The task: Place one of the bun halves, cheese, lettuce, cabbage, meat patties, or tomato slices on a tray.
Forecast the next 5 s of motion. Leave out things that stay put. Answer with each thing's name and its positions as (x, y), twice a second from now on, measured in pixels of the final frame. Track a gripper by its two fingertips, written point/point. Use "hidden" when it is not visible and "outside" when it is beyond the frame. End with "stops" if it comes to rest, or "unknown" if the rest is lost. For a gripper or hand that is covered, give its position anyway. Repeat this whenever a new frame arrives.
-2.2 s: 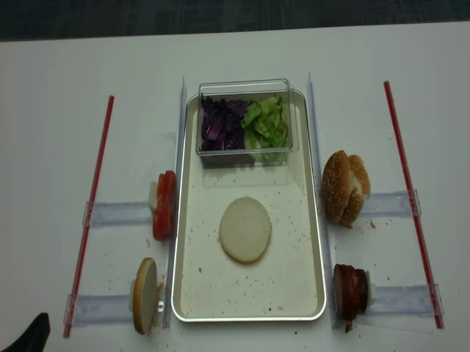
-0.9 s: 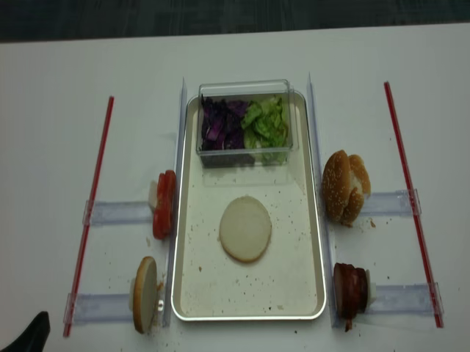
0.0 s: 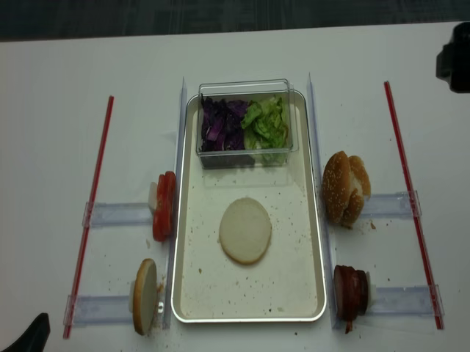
right gripper: outside (392, 61)/(448, 59) (373, 70)/(423, 70) (364, 80)/(413, 81) (354, 90)/(403, 91) (305, 89)/(352, 79) (270, 103)/(312, 86) (250, 118)/(287, 98) (248, 120)/(283, 100) (249, 132)/(279, 116) (252, 135)/(277, 122)

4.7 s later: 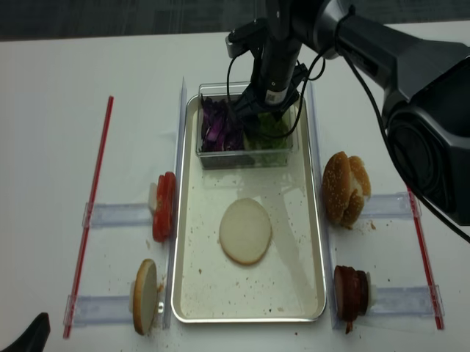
green lettuce leaf: (264, 122) (264, 123) (265, 125) (266, 125) (266, 119) (265, 106) (262, 93) (256, 82) (247, 75) (244, 112) (248, 185)
right gripper: (250, 136)/(278, 122) (253, 134)/(277, 123) (258, 134)/(272, 128) (262, 133)/(269, 129) (262, 120)/(267, 117) (259, 103)/(264, 100) (256, 91)/(262, 88) (249, 79)/(255, 76) (239, 70)/(244, 67) (238, 112)/(244, 108) (238, 181)/(244, 178)

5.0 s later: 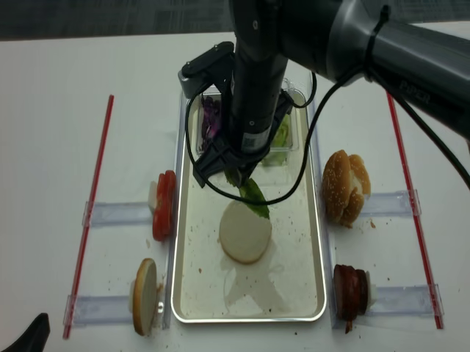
green lettuce leaf: (248, 191) (250, 193) (246, 214) (245, 228) (247, 231) (250, 230) (250, 230) (249, 228) (249, 226) stops
right gripper: (238, 187)/(244, 184) (239, 190)/(245, 186) (236, 213)/(242, 210) (236, 227)/(242, 224) (238, 232)/(245, 228) (237, 232)/(249, 223) (229, 243)/(258, 214) (224, 244)/(260, 206) (217, 223)/(254, 180) (218, 198)/(251, 152) (234, 171)/(265, 132)

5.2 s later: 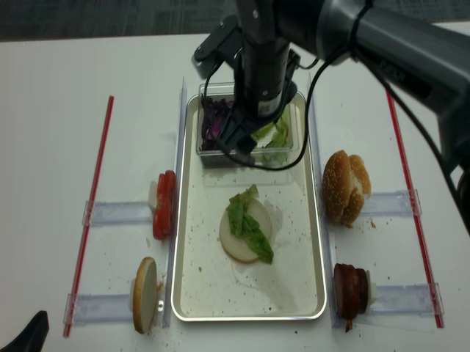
right gripper: (245, 155)/(276, 122) (308, 90)/(347, 63) (360, 71)/(402, 54) (409, 53)/(455, 46) (408, 67)/(454, 63) outside outside outside outside outside outside

